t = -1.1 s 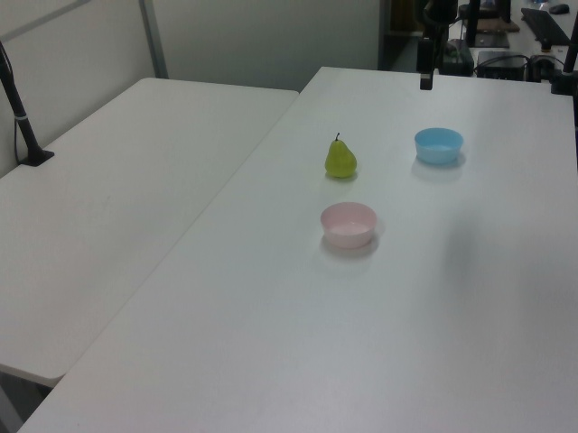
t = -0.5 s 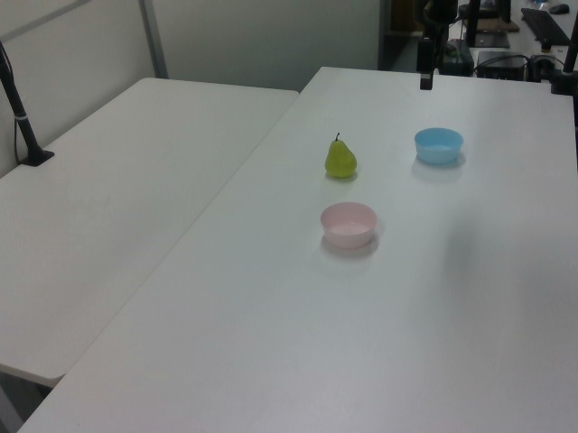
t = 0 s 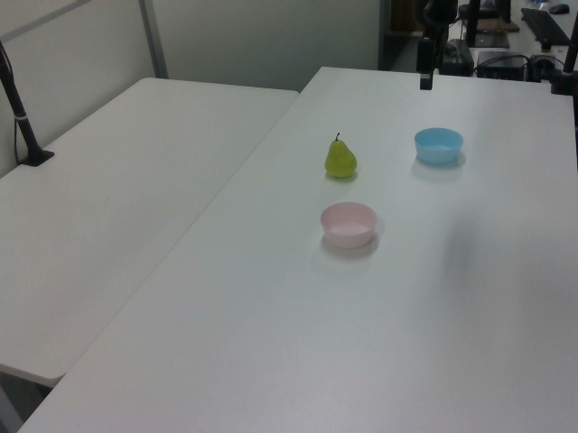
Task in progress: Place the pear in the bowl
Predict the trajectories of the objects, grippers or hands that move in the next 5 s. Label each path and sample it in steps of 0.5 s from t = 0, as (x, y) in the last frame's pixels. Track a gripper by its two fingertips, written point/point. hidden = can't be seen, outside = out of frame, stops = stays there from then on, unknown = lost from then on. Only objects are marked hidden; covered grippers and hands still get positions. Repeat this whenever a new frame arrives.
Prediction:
green pear: (340, 161) (340, 161) (340, 161) (340, 161) (340, 161) (340, 160) (338, 157) (338, 140) (352, 151) (351, 186) (347, 211)
robot gripper: (425, 88)/(428, 72) (407, 95)/(411, 78) (374, 114)/(379, 95) (345, 142)/(350, 122) (339, 164)/(344, 144) (338, 175)/(342, 158) (336, 171)/(340, 156) (334, 155)/(339, 139) (349, 168)/(353, 150) (348, 203)/(352, 184) (343, 227)/(348, 208)

